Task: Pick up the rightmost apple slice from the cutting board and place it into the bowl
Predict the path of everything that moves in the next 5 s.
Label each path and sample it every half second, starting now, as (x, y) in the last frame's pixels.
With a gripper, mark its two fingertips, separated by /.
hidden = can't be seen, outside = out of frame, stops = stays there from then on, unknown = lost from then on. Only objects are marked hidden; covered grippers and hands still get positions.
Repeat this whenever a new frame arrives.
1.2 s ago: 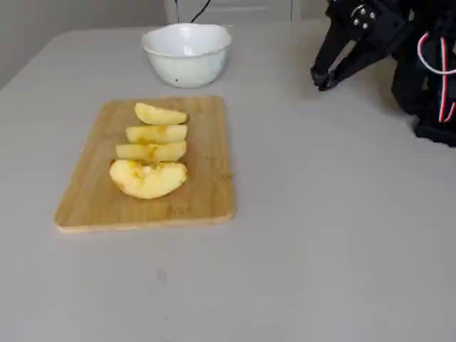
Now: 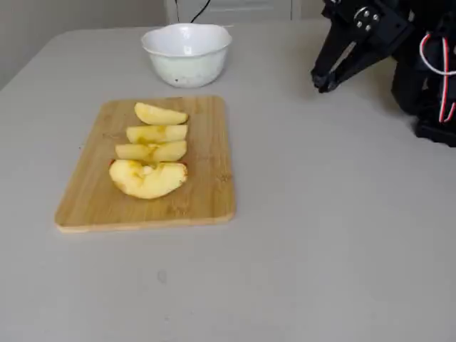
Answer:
small apple slice with red peel: (160, 115) (160, 115) (160, 115) (160, 115) (160, 115) (163, 113) (167, 110) (168, 107) (168, 107) (171, 108) (171, 109)
black robot gripper: (317, 86)/(321, 92) (314, 95)/(319, 98) (281, 63)/(285, 65) (185, 81)/(216, 67) (158, 111)/(193, 93) (150, 122)/(181, 103) (151, 121)/(177, 102) (147, 121)/(182, 105) (146, 120)/(190, 110) (154, 114)/(192, 110) (154, 121)/(199, 114)

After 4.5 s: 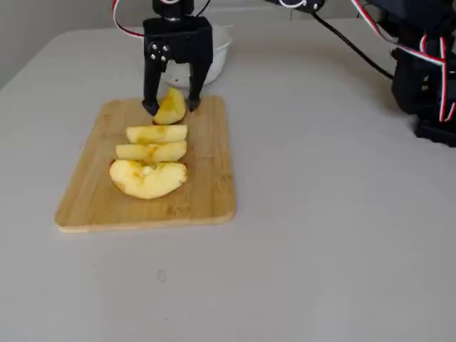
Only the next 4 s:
small apple slice with red peel: (171, 108) (171, 109) (177, 106) (183, 93) (167, 53) (178, 22) (196, 40) (199, 56) hidden
black robot gripper: (154, 114)/(192, 110) (154, 121)/(199, 114) (165, 121)/(200, 114) (176, 109)/(194, 104) (157, 64)/(176, 63) (170, 32)/(187, 33) (148, 9)/(192, 18) outside (321, 39)/(325, 43)

